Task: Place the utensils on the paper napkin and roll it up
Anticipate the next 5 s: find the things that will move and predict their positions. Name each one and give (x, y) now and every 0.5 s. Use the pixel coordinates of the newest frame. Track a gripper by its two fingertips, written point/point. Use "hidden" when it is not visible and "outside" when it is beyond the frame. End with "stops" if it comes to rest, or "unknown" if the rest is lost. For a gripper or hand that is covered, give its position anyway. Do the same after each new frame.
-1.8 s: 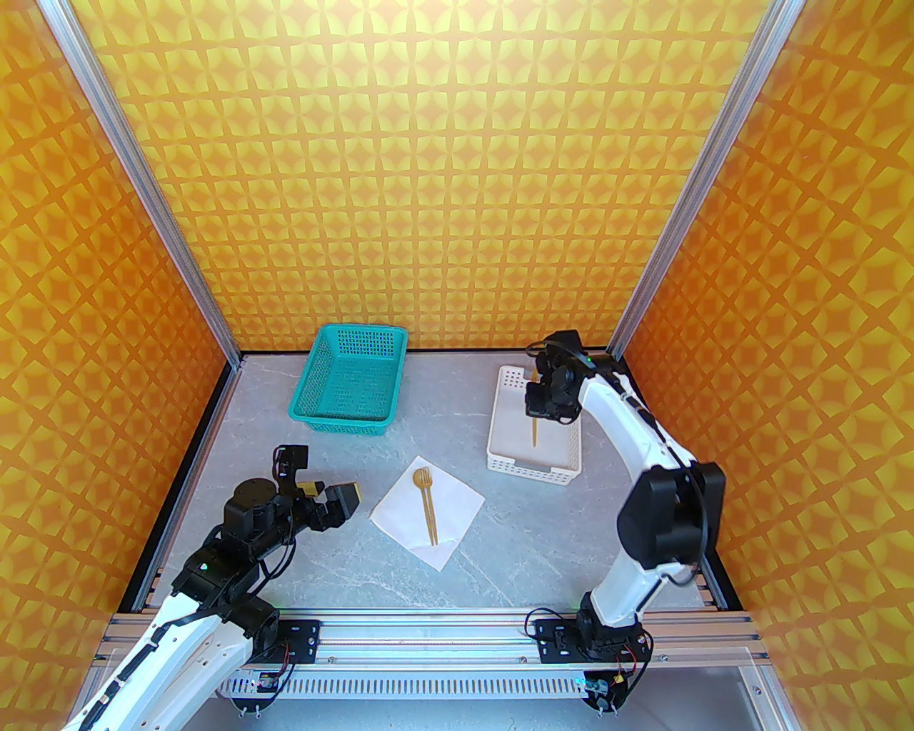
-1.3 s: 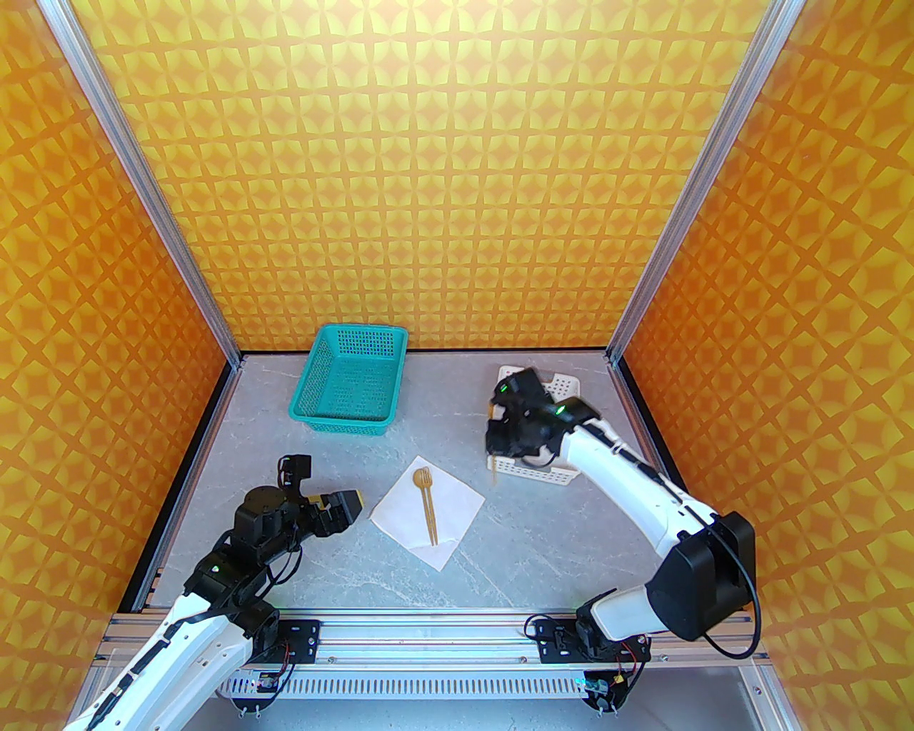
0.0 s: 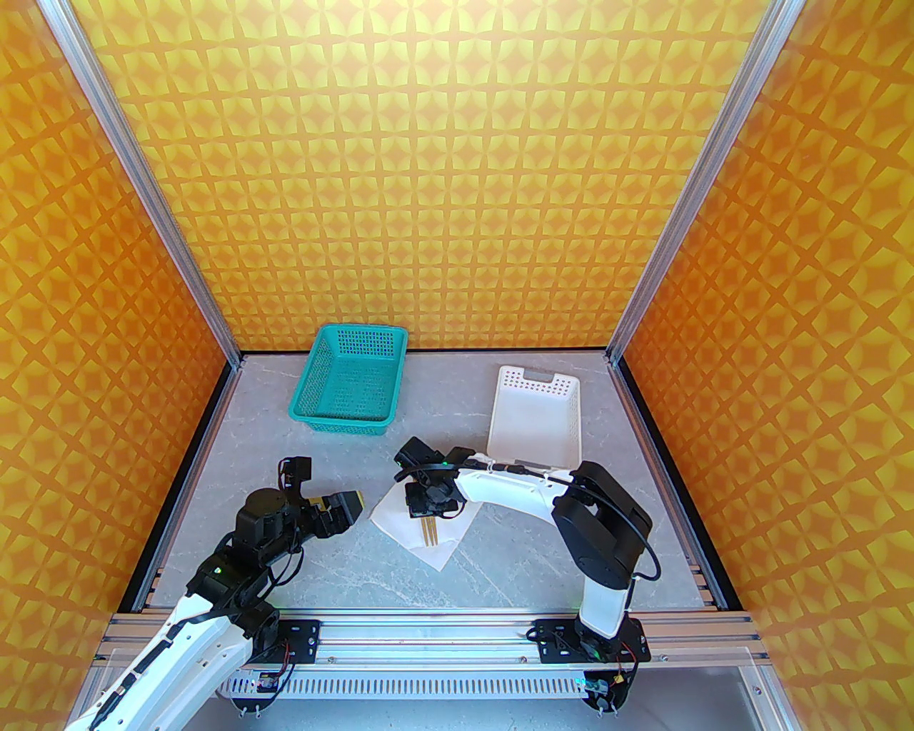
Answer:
left gripper: (327, 497)/(363, 497) (327, 500)/(363, 500) (327, 500)/(363, 500) (327, 500)/(363, 500) (327, 501)/(362, 501) (333, 509)/(368, 507) (370, 540)/(400, 537) (386, 565)/(422, 560) (403, 591)/(444, 584) (413, 588)/(454, 578) (409, 575)/(447, 564)
right gripper: (417, 511)/(426, 511) (417, 511)/(426, 511) (416, 511)/(426, 511) (415, 511)/(426, 511) (414, 508)/(428, 508) (422, 494)/(436, 493) (470, 487)/(480, 483) (478, 493)/(488, 486) (487, 498)/(496, 490) (491, 503)/(500, 494) (494, 514)/(501, 505)

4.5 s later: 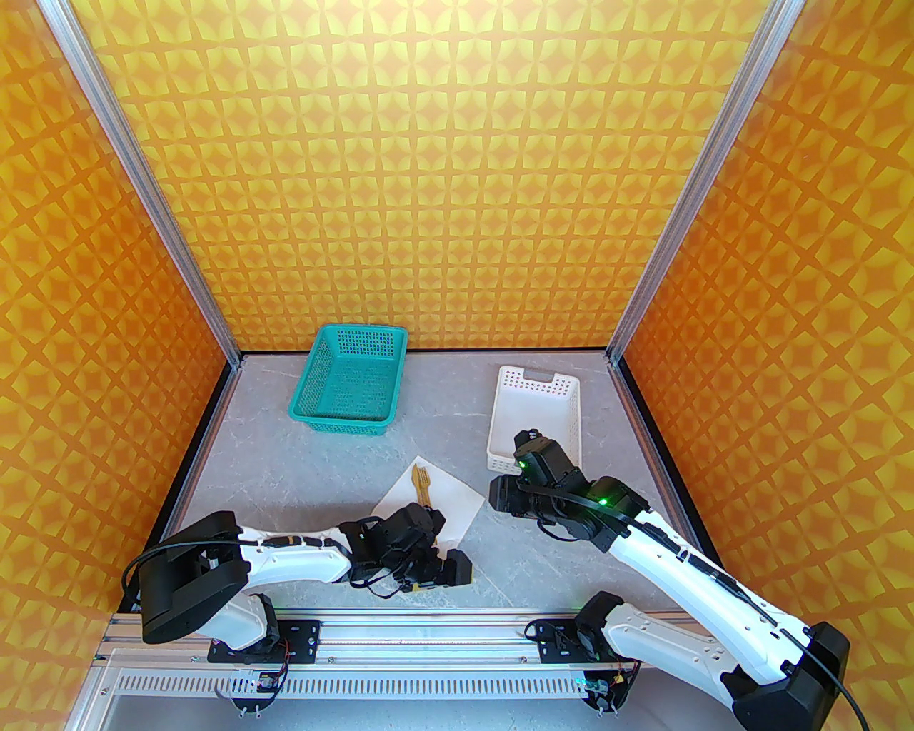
left gripper: (413, 588)/(454, 578) (409, 575)/(447, 564) (416, 566)/(449, 556) (423, 555)/(451, 548) (427, 543)/(450, 539) (424, 539)/(444, 535) (413, 528)/(433, 525) (408, 529)/(424, 527) (413, 533)/(423, 532) (420, 534)/(426, 532) (421, 535)/(426, 534)
right gripper: (491, 503)/(500, 494) (494, 514)/(501, 505) (486, 536)/(492, 525) (476, 549)/(481, 537) (465, 553)/(469, 541) (452, 547)/(458, 535) (445, 538)/(450, 529) stops

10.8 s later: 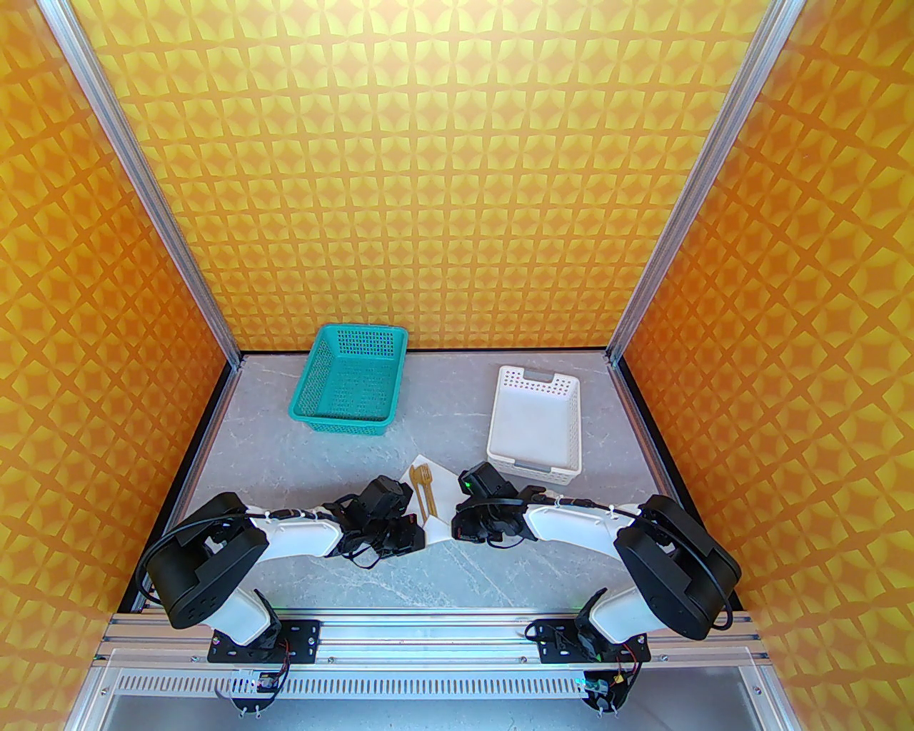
right gripper: (453, 535)/(456, 528) (453, 535)/(456, 528) (453, 535)/(456, 528) (453, 535)/(456, 528) (453, 535)/(456, 528) (453, 535)/(456, 528) (453, 535)/(456, 528) (453, 535)/(456, 528) (458, 510)/(464, 503) (459, 505)/(466, 497) (456, 503)/(466, 496)

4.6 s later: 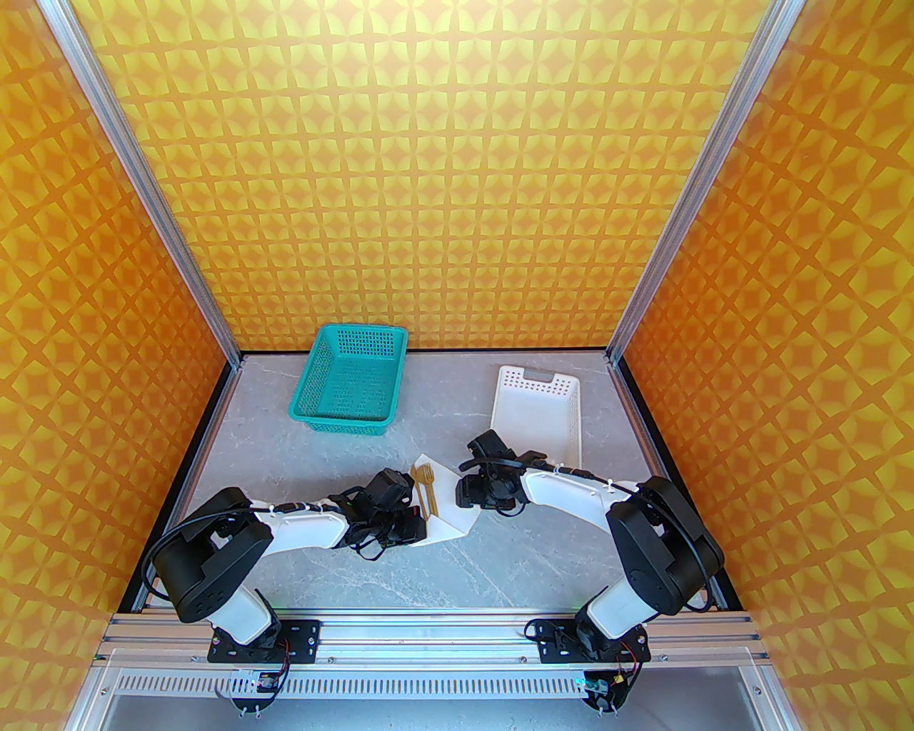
right gripper: (458, 505)/(466, 497) (456, 503)/(466, 495) (450, 501)/(467, 497) (444, 509)/(465, 503) (445, 508)/(464, 503) (451, 501)/(465, 500) (458, 501)/(464, 500) (445, 503)/(449, 502) (432, 507)/(437, 505) (421, 510)/(426, 508) (414, 511)/(419, 509)

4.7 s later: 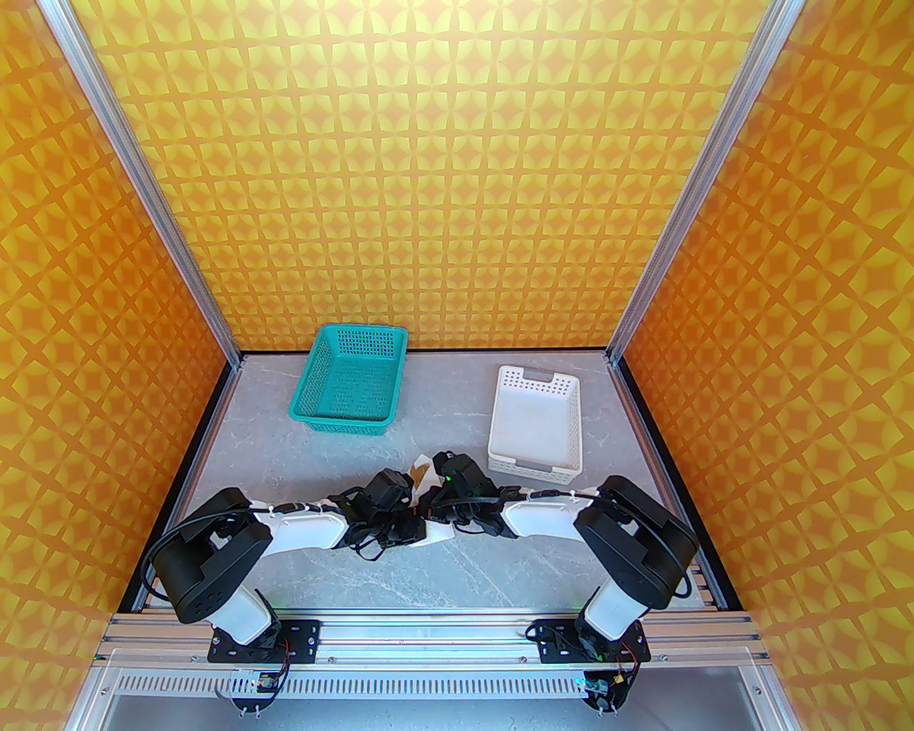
left gripper: (420, 534)/(426, 533) (402, 529)/(413, 523) (383, 524)/(400, 513) (370, 518)/(392, 503) (377, 513)/(399, 497) (381, 512)/(401, 497) (383, 511)/(402, 498) (387, 513)/(398, 505) stops
right gripper: (417, 511)/(421, 510) (412, 511)/(417, 509) (408, 510)/(412, 509) (404, 510)/(408, 508) (405, 510)/(410, 508) (406, 510)/(410, 508) (405, 510)/(410, 508) (408, 510)/(412, 509) (426, 522)/(432, 518) (439, 538)/(444, 533) (441, 541)/(446, 535)

